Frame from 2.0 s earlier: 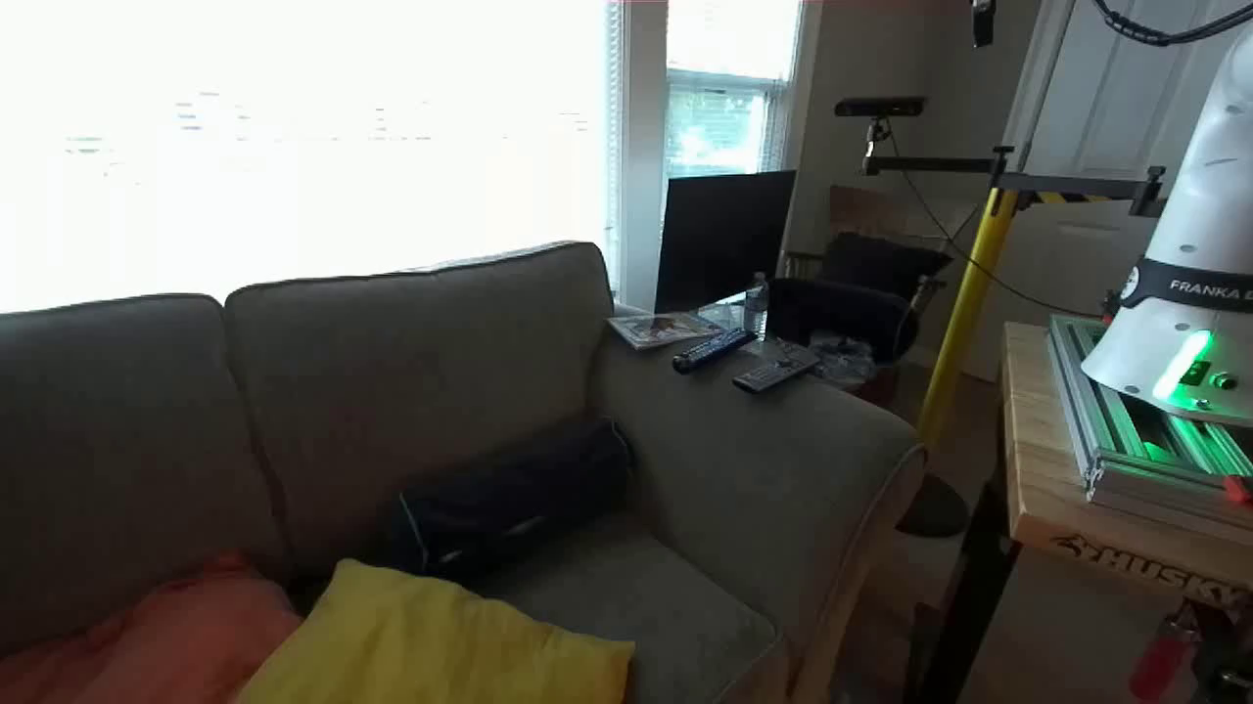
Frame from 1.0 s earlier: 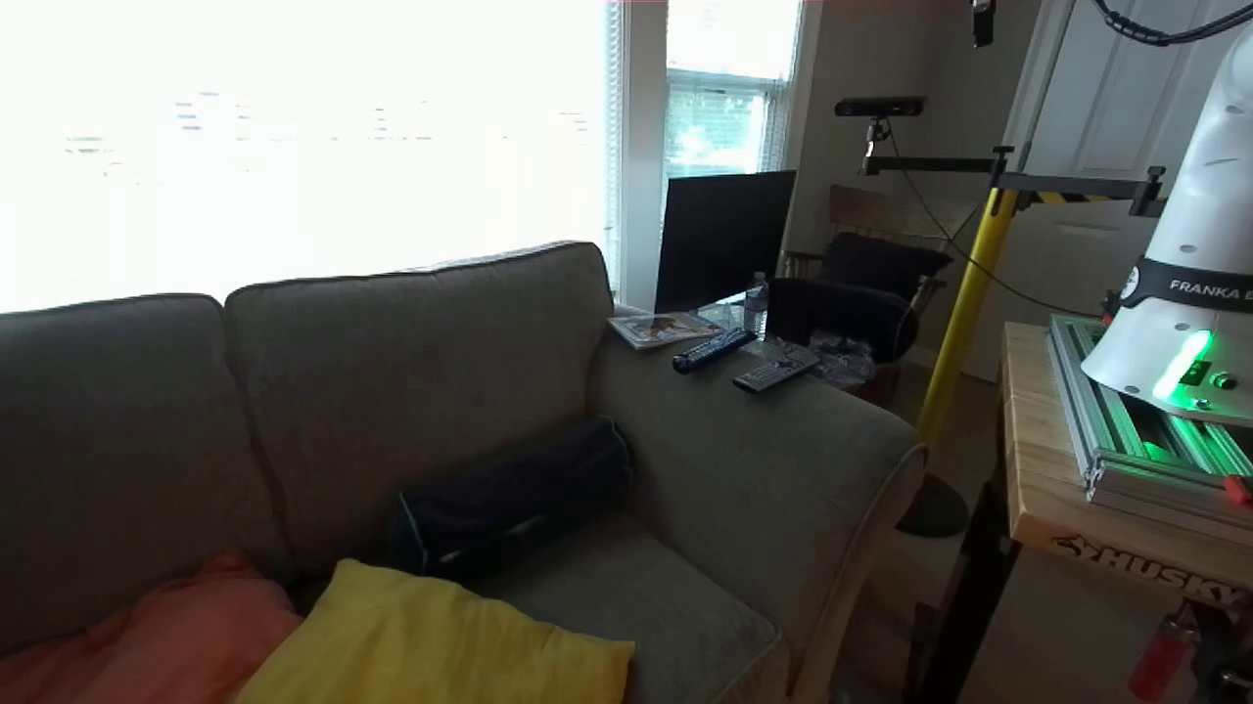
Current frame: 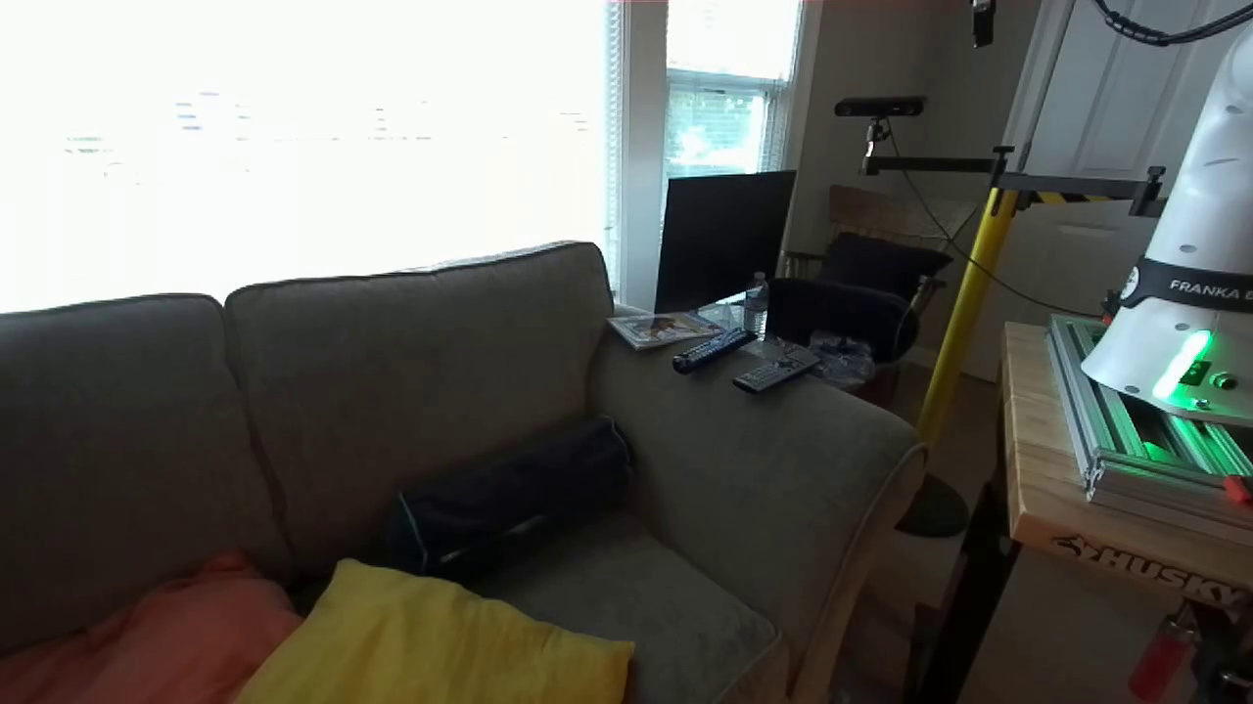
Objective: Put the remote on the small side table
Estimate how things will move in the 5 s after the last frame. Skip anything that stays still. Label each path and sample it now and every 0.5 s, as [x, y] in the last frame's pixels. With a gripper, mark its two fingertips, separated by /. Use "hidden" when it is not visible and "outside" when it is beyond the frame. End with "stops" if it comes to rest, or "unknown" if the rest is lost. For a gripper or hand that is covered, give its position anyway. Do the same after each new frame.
gripper: [984, 44]/[981, 33] [984, 44]/[981, 33] [984, 44]/[981, 33] [984, 44]/[981, 33] [980, 55]/[970, 47] [944, 92]/[908, 87] [879, 158]/[826, 158] [833, 235]/[778, 235] [815, 291]/[762, 291] [814, 323]/[761, 322] [809, 328]/[756, 324]

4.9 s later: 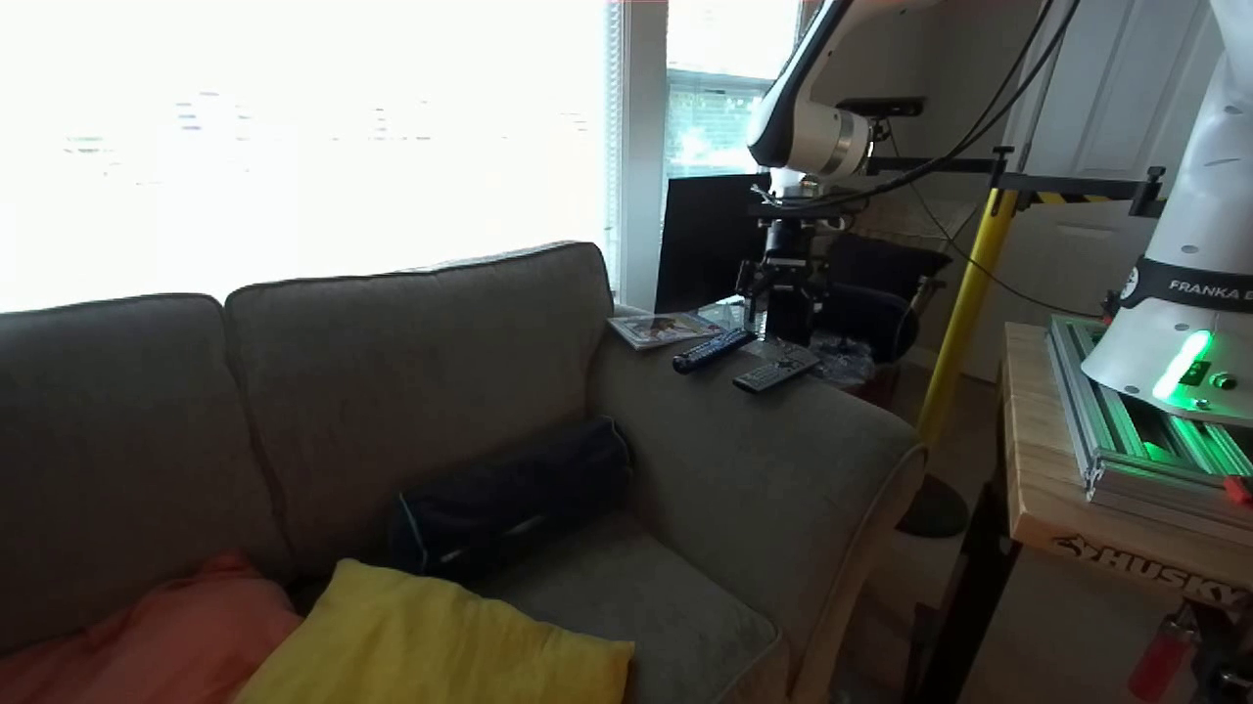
gray remote control: [775, 372] [775, 372] [775, 372] [777, 372] [781, 374] [792, 365] [836, 315] [866, 253] [846, 246] [838, 270] [829, 310]
gripper: [808, 325]/[755, 322] [812, 354]/[761, 350] [807, 363]/[758, 356] [819, 372]/[770, 364] [806, 372]/[774, 367] [807, 370]/[776, 365] [859, 314]/[826, 315] [883, 245]/[854, 254] [843, 233]/[821, 247] [841, 250]/[821, 265] [832, 294]/[814, 311]

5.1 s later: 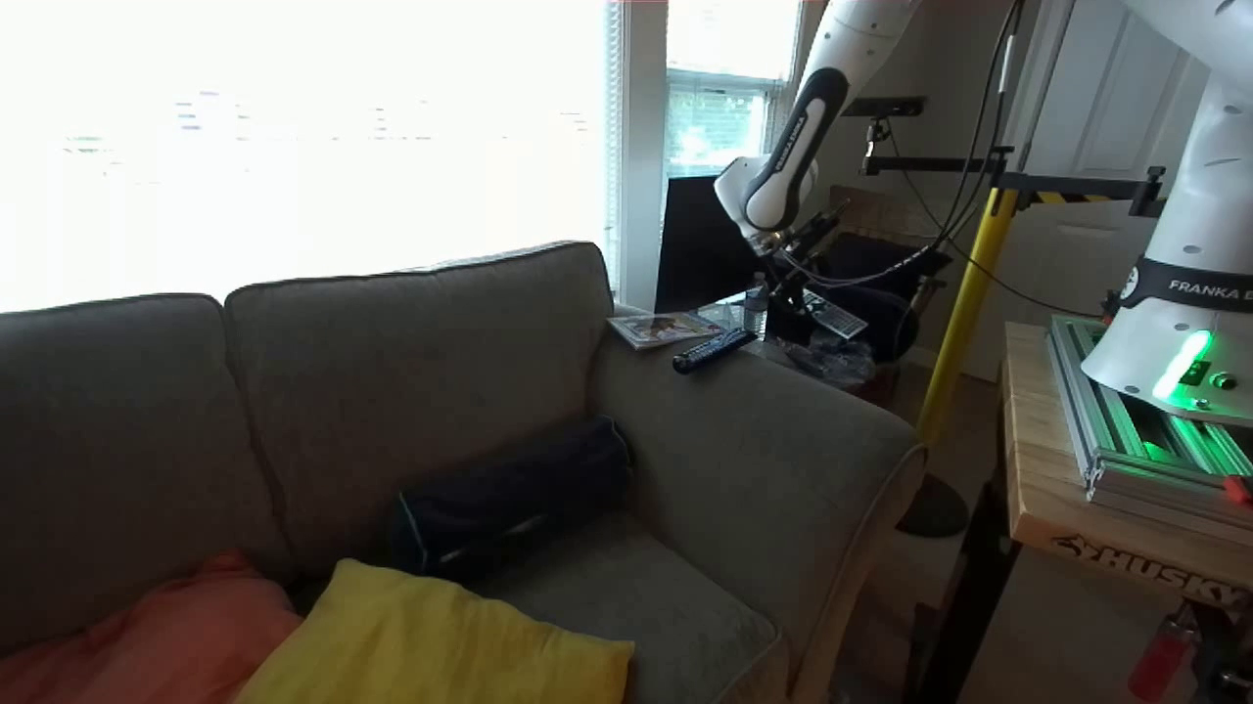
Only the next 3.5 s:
gray remote control: [828, 315] [805, 334] [797, 358] hidden hidden hidden hidden hidden
gripper: [829, 300]/[811, 317] [800, 320]/[785, 335] [794, 350]/[781, 360] [776, 358]/[766, 368] [764, 364]/[756, 375] [772, 357]/[759, 373] [791, 308]/[769, 328] [786, 265]/[756, 289]

